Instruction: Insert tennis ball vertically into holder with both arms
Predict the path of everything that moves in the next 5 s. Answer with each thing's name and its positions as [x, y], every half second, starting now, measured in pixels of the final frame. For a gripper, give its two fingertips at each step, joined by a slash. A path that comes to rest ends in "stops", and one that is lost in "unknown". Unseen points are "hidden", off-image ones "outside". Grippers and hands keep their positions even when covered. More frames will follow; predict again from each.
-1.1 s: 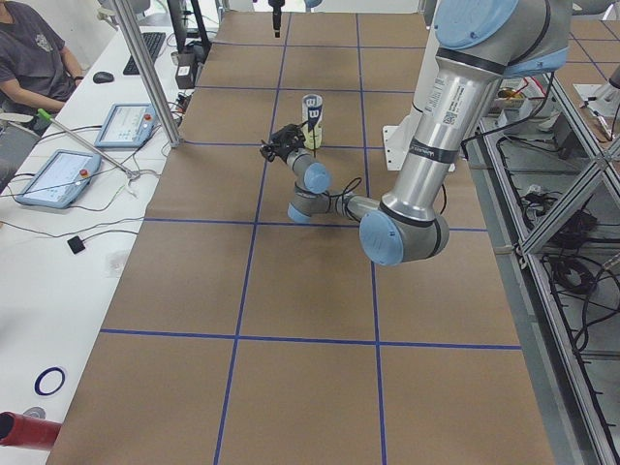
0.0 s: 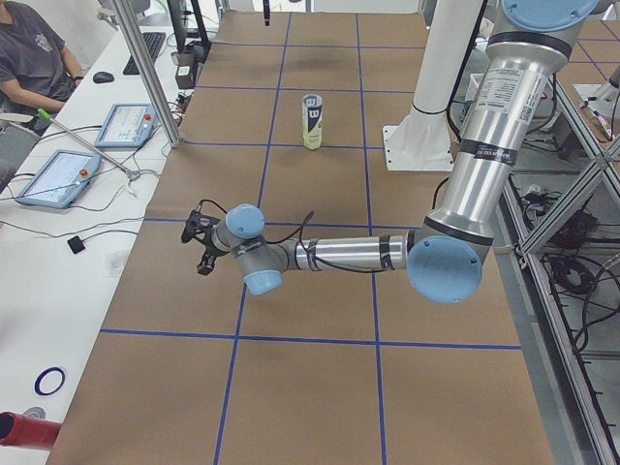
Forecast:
robot's left gripper: [201, 267]/[211, 240] [199, 291]/[209, 261] [230, 313]/[239, 280] [270, 320]/[276, 286] [280, 309]/[284, 276] [279, 324]/[288, 292] [284, 330]/[292, 297] [283, 329]/[292, 297] [280, 326]/[289, 294] [277, 322]/[287, 291] [279, 310]/[289, 278]
robot's right gripper: [267, 32]/[266, 23] [267, 28]/[266, 19] [274, 24]/[274, 17] [281, 23]/[281, 15] [287, 21]/[286, 13] [288, 23]/[288, 14] [290, 23]/[289, 14] [295, 23]/[293, 15] [297, 25]/[296, 17] stops

